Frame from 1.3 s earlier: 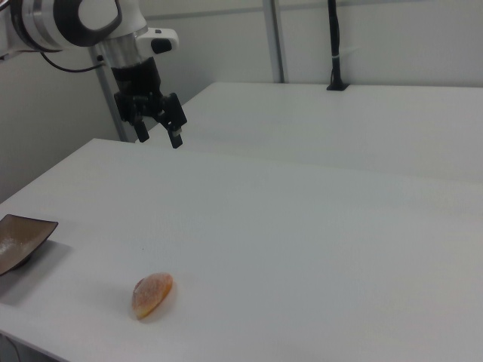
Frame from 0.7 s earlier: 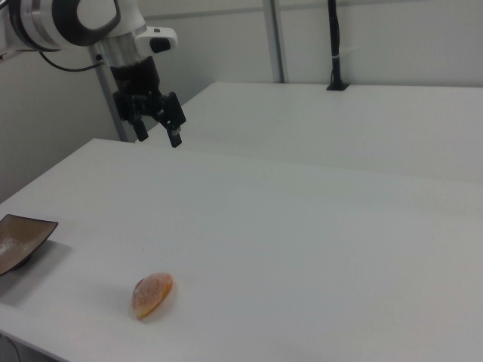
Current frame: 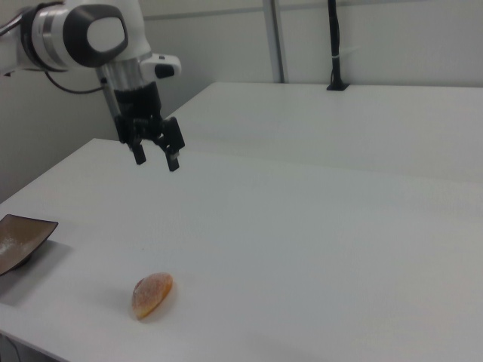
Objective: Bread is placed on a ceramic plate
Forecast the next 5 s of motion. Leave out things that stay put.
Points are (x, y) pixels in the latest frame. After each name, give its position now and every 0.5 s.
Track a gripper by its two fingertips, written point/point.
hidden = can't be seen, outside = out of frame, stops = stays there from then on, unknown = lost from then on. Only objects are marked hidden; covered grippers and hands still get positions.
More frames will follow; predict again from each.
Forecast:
oval bread roll: (152, 295) (152, 295) (152, 295) (152, 295) (152, 295) (149, 295) (147, 295) (143, 279) (136, 232) (129, 185) (97, 182)
gripper: (175, 170)/(145, 164) (156, 220)/(124, 212) (157, 256)/(124, 246) (162, 282)/(130, 272) (162, 290)/(131, 281) (164, 296)/(132, 288) (156, 299)/(138, 294) (150, 294)/(141, 292) (142, 242)/(132, 240) (138, 191)/(127, 189) (111, 168)/(100, 166)

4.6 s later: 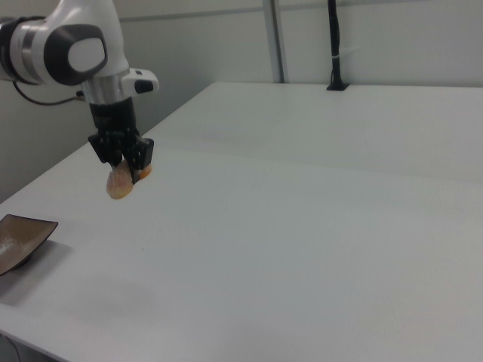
oval bread roll: (128, 176) (90, 183) (53, 189) (16, 196) (12, 221) (12, 238) (14, 244) stops
gripper: (137, 184)/(127, 182) (101, 168)/(90, 166) (44, 174)/(34, 172) (22, 196)/(13, 194) (21, 230)/(11, 228) (24, 239)/(7, 236) (29, 240)/(1, 234) (35, 204)/(7, 197) (60, 150)/(34, 141) (118, 135)/(95, 124) (166, 141)/(132, 135)

